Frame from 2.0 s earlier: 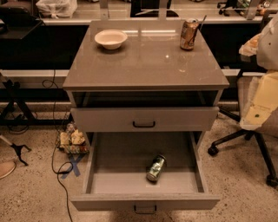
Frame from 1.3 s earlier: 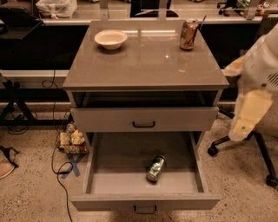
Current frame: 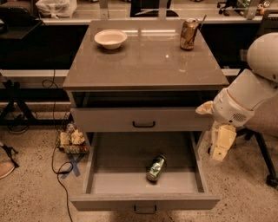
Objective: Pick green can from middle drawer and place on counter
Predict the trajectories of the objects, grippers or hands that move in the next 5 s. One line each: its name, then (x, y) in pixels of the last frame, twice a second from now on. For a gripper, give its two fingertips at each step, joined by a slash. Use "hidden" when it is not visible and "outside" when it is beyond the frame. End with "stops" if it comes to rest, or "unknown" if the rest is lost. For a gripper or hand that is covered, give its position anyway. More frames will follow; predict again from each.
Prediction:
robot gripper: (196, 111)/(214, 163) (186, 126)/(208, 174) (174, 140)/(195, 186) (172, 140)/(194, 185) (167, 140)/(191, 181) (165, 143)/(189, 182) (163, 146)/(186, 184) (158, 150)/(182, 186) (153, 152)/(177, 187) (151, 152)/(175, 187) (152, 152)/(175, 186)

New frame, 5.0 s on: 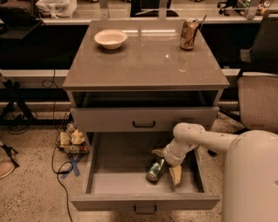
green can: (156, 168) (156, 168) (156, 170) (156, 174) (158, 178) (163, 177) (172, 173) (174, 172) (182, 168) (186, 159) (181, 141)
robot gripper: (152, 152)/(175, 186) (152, 153)/(175, 187) (151, 158)/(173, 188) (152, 163)/(169, 187) (155, 170)/(165, 184) (160, 168)/(170, 183) (169, 162)/(178, 181) (170, 161)/(180, 180) (179, 155)/(187, 178) (184, 144)/(192, 170) (179, 127)/(187, 152)

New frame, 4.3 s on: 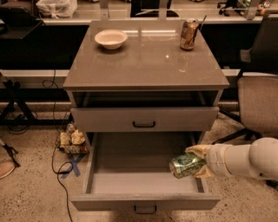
green can: (188, 165) (183, 147) (177, 129) (174, 117) (178, 103) (186, 77) (185, 59) (175, 54) (169, 53) (168, 56) (166, 58)
robot gripper: (185, 150)/(193, 176) (181, 133)/(188, 158) (176, 115)/(184, 141) (173, 103)/(180, 129) (178, 89)/(182, 116) (187, 65)/(187, 91) (188, 49)/(186, 73) (178, 45)/(177, 67) (172, 45)/(171, 65) (170, 45)/(169, 67) (168, 46)/(167, 68)

